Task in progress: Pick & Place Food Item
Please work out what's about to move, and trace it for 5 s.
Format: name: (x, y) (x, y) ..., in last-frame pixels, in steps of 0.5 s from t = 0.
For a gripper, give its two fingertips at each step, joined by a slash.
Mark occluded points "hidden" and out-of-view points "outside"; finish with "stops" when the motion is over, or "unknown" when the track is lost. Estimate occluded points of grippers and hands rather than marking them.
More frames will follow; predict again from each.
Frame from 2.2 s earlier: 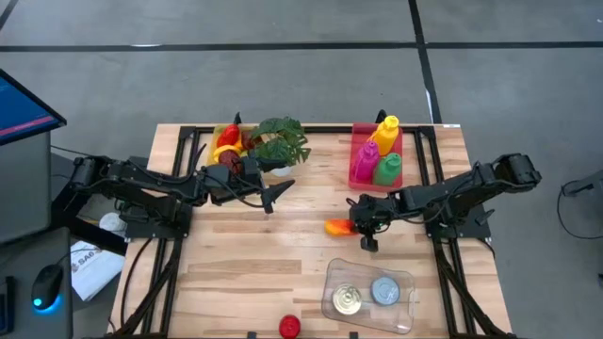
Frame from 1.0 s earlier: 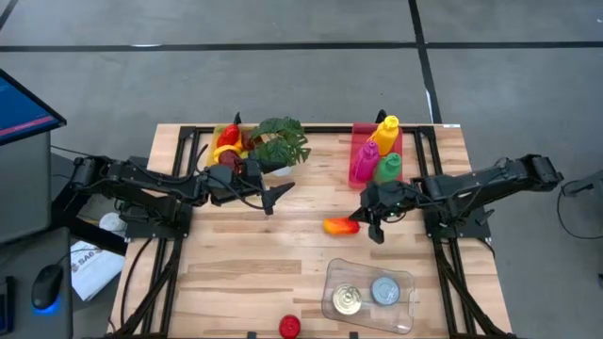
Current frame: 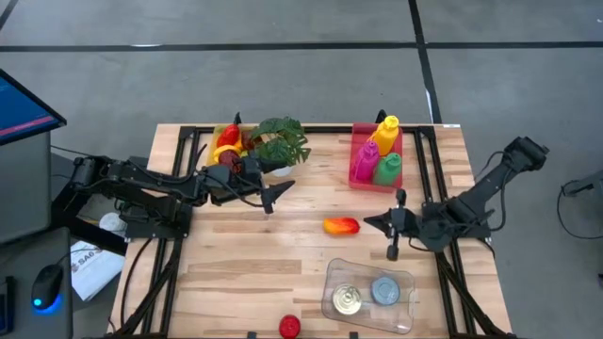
orange-red mango: (341, 226) (341, 226) (341, 226) (341, 226) (341, 226) (342, 225) (342, 225) (340, 221) (314, 215) (275, 198) (238, 170)
robot's left gripper: (288, 164)/(295, 181) (303, 193)/(306, 211) (311, 201)/(314, 218) (325, 208)/(327, 226) (334, 216)/(334, 234) (333, 217)/(333, 233) (333, 218)/(333, 231) (335, 215)/(335, 227) (310, 207)/(311, 220) (265, 203)/(270, 213) (229, 172)/(238, 179)

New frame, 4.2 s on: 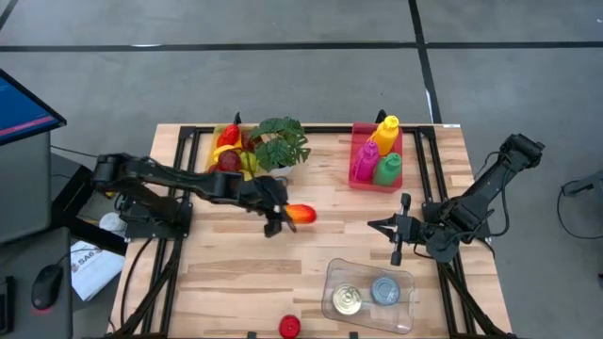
orange-red mango: (297, 214) (260, 187) (237, 166) (234, 154) (233, 147) (233, 145) stops
robot's left gripper: (290, 207)/(292, 218) (250, 196)/(256, 205) (221, 155)/(232, 162) (211, 148)/(222, 155) (220, 134)/(230, 142) (218, 138)/(226, 147) (221, 138)/(228, 149) (218, 139)/(226, 152) (212, 133)/(221, 147) (218, 133)/(229, 146) (248, 147)/(251, 163)

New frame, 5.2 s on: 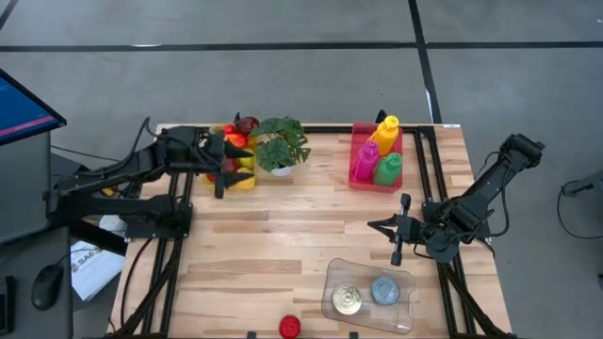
robot's left gripper: (254, 156)/(255, 174) (265, 190)/(260, 209) (282, 219)/(276, 237) (293, 221)/(286, 240) (294, 224)/(286, 244) (289, 260)/(276, 279) (293, 302)/(278, 319) (291, 323)/outside (294, 322)/outside (299, 313)/(279, 337) (300, 315)/(281, 337)
robot's right gripper: (368, 224)/(368, 224) (368, 224)/(368, 224) (368, 224)/(368, 224) (368, 224)/(368, 224) (368, 224)/(368, 224) (366, 226)/(366, 226) (358, 227)/(358, 227) stops

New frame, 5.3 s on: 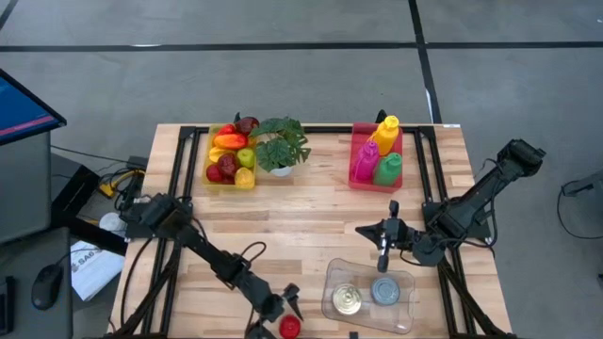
round red fruit: (289, 327) (289, 327) (289, 327) (289, 327) (289, 327) (286, 277) (267, 217) (235, 163) (222, 151) (216, 160) (217, 166)
robot's left gripper: (302, 322)/outside (303, 323)/outside (301, 321)/outside (301, 322)/outside (299, 325)/outside (302, 299)/(290, 317) (273, 204)/(278, 224) (233, 153)/(249, 164) (209, 139)/(228, 143) (195, 156)/(212, 157) (201, 163)/(218, 162)
robot's right gripper: (356, 229)/(356, 229) (356, 233)/(356, 233) (356, 233)/(356, 233) (356, 234)/(356, 234) (356, 234)/(356, 234) (356, 234)/(356, 234) (356, 234)/(356, 234) (355, 229)/(355, 229) (349, 208)/(349, 208) (348, 197)/(348, 197) (348, 197)/(348, 197)

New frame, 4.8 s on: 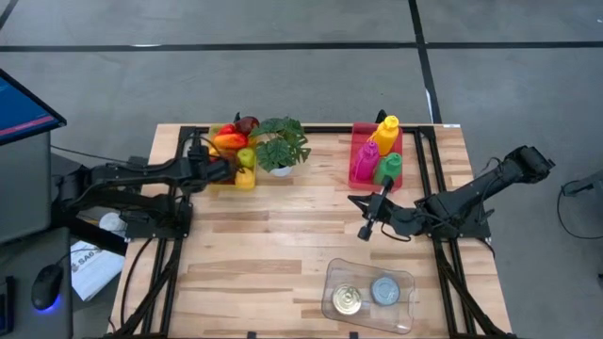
round red fruit: (216, 166) (219, 168) (220, 169) (221, 172) stops
robot's left gripper: (199, 161)/(216, 160) (206, 164)/(223, 163) (209, 166)/(227, 164) (211, 164)/(230, 162) (210, 160)/(229, 158) (224, 157)/(241, 162) (256, 178)/(261, 200) (257, 177)/(262, 201) (262, 172)/(262, 196) (237, 175)/(234, 199) (225, 175)/(222, 199)

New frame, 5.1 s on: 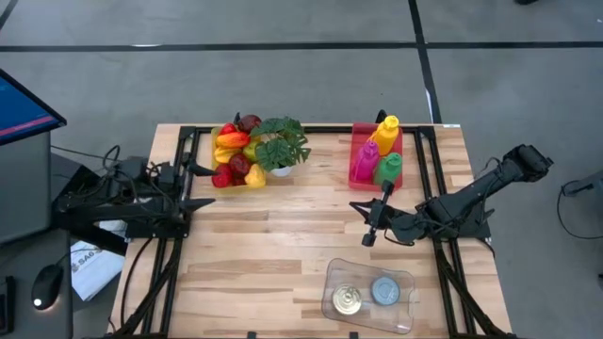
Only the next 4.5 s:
robot's left gripper: (222, 175)/(219, 199) (212, 176)/(208, 200) (219, 178)/(216, 202) (236, 187)/(234, 209) (237, 182)/(238, 203) stops
robot's right gripper: (350, 204)/(350, 204) (350, 204)/(350, 204) (350, 204)/(350, 204) (350, 204)/(350, 204) (350, 204)/(350, 204) (350, 204)/(350, 204) (340, 197)/(340, 197) (355, 181)/(355, 181) (386, 179)/(386, 179) (412, 176)/(412, 176)

